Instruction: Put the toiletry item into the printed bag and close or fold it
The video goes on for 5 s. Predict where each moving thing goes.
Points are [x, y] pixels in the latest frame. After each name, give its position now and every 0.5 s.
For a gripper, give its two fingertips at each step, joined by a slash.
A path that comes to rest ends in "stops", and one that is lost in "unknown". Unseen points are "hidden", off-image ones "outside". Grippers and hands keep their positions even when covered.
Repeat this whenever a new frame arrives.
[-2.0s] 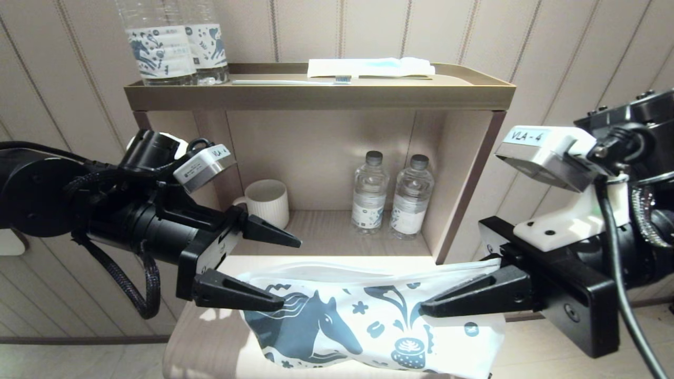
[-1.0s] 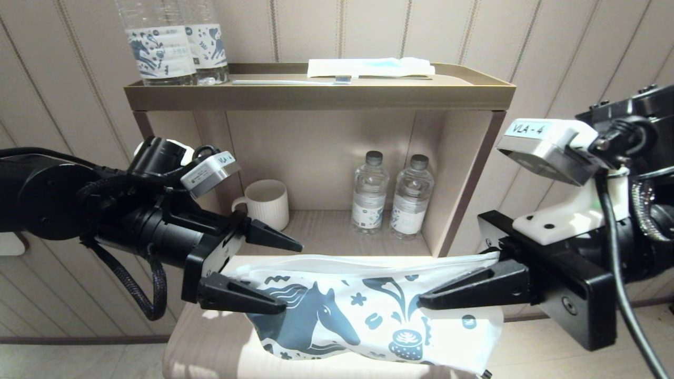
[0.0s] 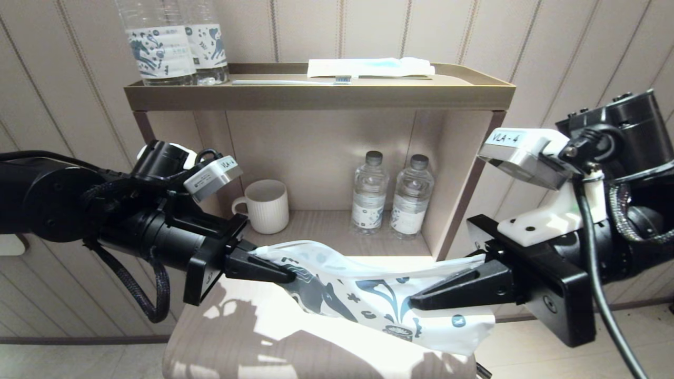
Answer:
white bag with blue horse print: [377, 295] [373, 303] [370, 310] [369, 306] [369, 304] [363, 297] [337, 272] [308, 254] [291, 253] stops
robot's left gripper: [296, 279]/[295, 280] [302, 284]/[301, 285] [310, 290]/[310, 291] [310, 287]/[310, 288] [310, 287]/[310, 288] [308, 283]/[308, 284] [282, 264]/[282, 265] [253, 267]/[253, 268] [235, 271]/[235, 271] [233, 264]/[233, 264] [238, 266]/[238, 267]
robot's right gripper: [411, 303]/[409, 300] [408, 327]/[407, 324] [405, 319]/[404, 316] [402, 319]/[401, 316] [400, 332]/[399, 307] [410, 342]/[408, 295] [445, 333]/[443, 283] [456, 315]/[466, 282] [459, 304]/[459, 303] [447, 294]/[448, 293] [468, 315]/[470, 314]

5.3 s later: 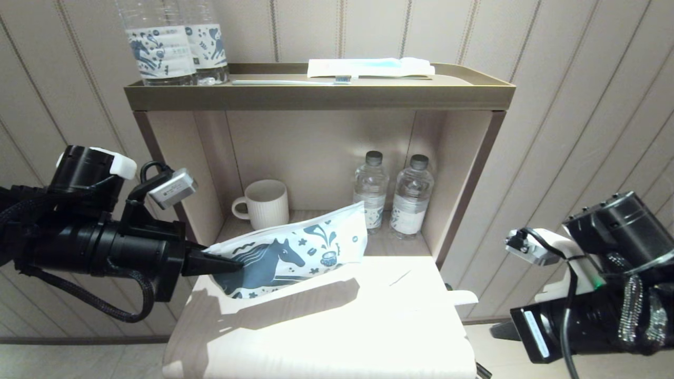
white bag with blue horse print: [291, 253] [293, 257] [294, 259] [295, 263] [297, 267] [298, 269] [299, 265] [299, 265] stops
robot's left gripper: [242, 267]/[242, 268] [243, 272]/[243, 273] [243, 274]/[243, 275] [245, 279]/[245, 280] [246, 281]/[246, 282] [247, 283]/[247, 284] [251, 278]/[251, 279] [250, 280]/[251, 281] stops
robot's right gripper: [492, 333]/[495, 332] [509, 359]/[541, 339] [472, 338]/[522, 340] [474, 314]/[516, 350] [479, 304]/[514, 345] [473, 301]/[502, 338] [460, 292]/[488, 328] [447, 284]/[475, 319] [440, 279]/[468, 313] [436, 274]/[463, 308] [434, 271]/[461, 305]

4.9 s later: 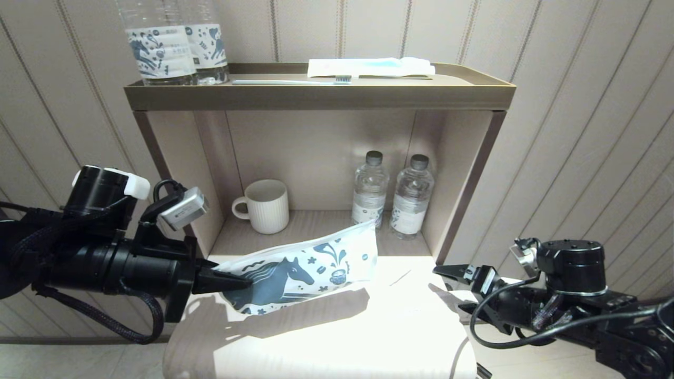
robot's right gripper: [434, 272]/[461, 306] [438, 262]/[463, 296] [443, 252]/[463, 291] [442, 253]/[463, 292] [442, 252]/[463, 292] [441, 254]/[461, 293] stops

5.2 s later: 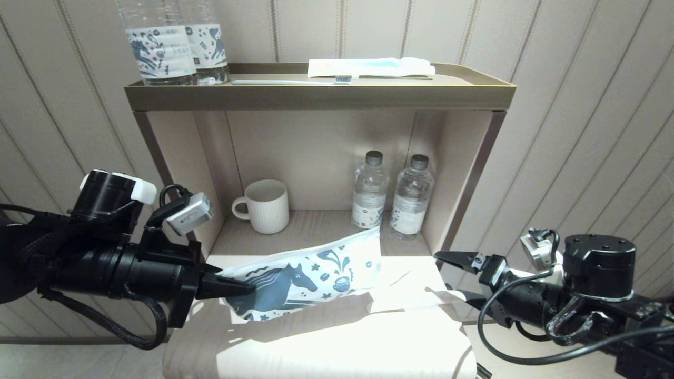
flat white toiletry item: [417, 301] [411, 299] [405, 299] [402, 301] stops
robot's right gripper: [436, 257]/[457, 293] [435, 262]/[455, 293] [445, 277]/[446, 278] [446, 277]/[446, 278] [435, 297]/[436, 298] [420, 298]/[421, 299] [414, 301]/[416, 302] [415, 306]/[416, 306] stops

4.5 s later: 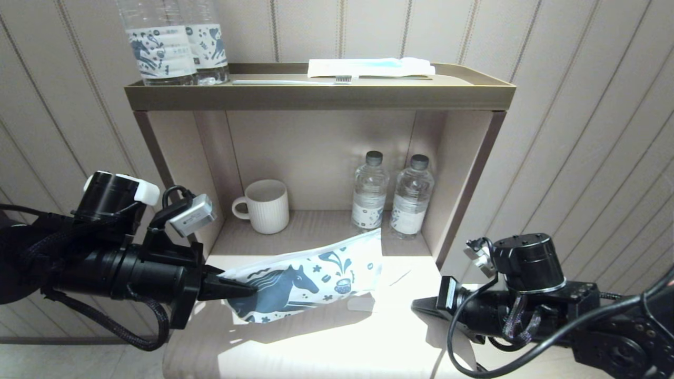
robot's right gripper: [416, 307]/[417, 308] [419, 308]/[420, 309] [417, 301]/[419, 301] [403, 306]/[404, 307] [404, 309]/[405, 309] [416, 308]/[417, 309] [421, 306]/[422, 307] [401, 298]/[402, 299] [367, 302]/[368, 303] [345, 309]/[346, 310] [342, 309]/[343, 309]

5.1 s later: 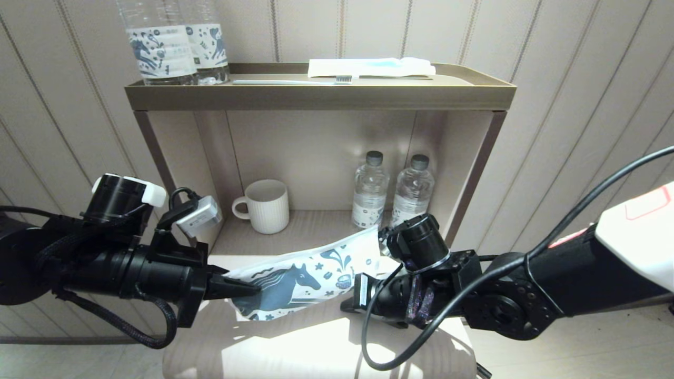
robot's right gripper: [344, 309]/[346, 310] [355, 308]/[356, 308] [350, 303]/[352, 304] [345, 302]/[346, 303] [347, 305]/[349, 305] [358, 307]/[359, 307] [367, 307]/[369, 307] [376, 309]/[377, 309] [365, 302]/[366, 302] [357, 296]/[359, 297] [362, 300]/[363, 300]

